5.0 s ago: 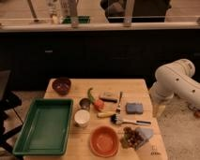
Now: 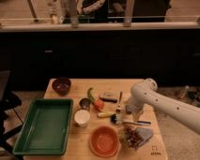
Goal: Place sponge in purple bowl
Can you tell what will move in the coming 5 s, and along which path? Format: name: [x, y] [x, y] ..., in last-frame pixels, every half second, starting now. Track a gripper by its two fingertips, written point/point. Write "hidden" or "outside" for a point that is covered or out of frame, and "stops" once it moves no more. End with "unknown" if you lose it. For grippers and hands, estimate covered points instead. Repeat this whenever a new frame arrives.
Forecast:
blue sponge: [134, 108] [134, 108] [134, 107] [134, 107] [133, 106] [133, 105] [133, 105] [132, 104] [132, 103] stops
robot's right gripper: [134, 121]/[123, 103] [136, 116]/[129, 98] [139, 116]/[136, 98] [140, 115]/[137, 98] [139, 116]/[137, 98] [138, 118]/[135, 100] [137, 116]/[135, 103] [136, 111]/[136, 109] [136, 109]/[136, 108] [137, 106]/[136, 105] [135, 102]/[134, 101]

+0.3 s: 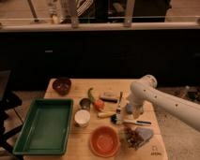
blue sponge: [134, 108] [134, 108] [134, 107] [133, 106] [133, 106] [133, 105] [133, 104] [132, 104] [132, 103] [132, 102] [128, 101]
robot's right gripper: [134, 117]/[126, 100] [139, 116]/[135, 98] [140, 116]/[137, 98] [139, 115]/[137, 98] [139, 116]/[137, 99] [138, 118]/[135, 101] [136, 113]/[135, 107] [136, 110]/[136, 109] [137, 107]/[137, 106] [135, 103]/[135, 101] [132, 100]/[132, 99]

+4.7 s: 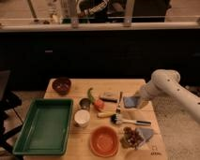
blue sponge: [132, 102] [126, 100] [121, 99] [116, 97] [111, 95] [106, 93] [101, 91] [95, 90] [90, 88] [85, 86] [80, 84]
robot's right gripper: [135, 102]/[134, 101] [130, 99]/[130, 98] [125, 96]/[125, 95] [122, 94]/[122, 93] [115, 92]/[115, 91] [110, 90]/[109, 89] [104, 88]/[104, 87] [99, 87]/[98, 86] [93, 85]/[92, 84] [89, 84]/[88, 83] [83, 83]/[83, 82]

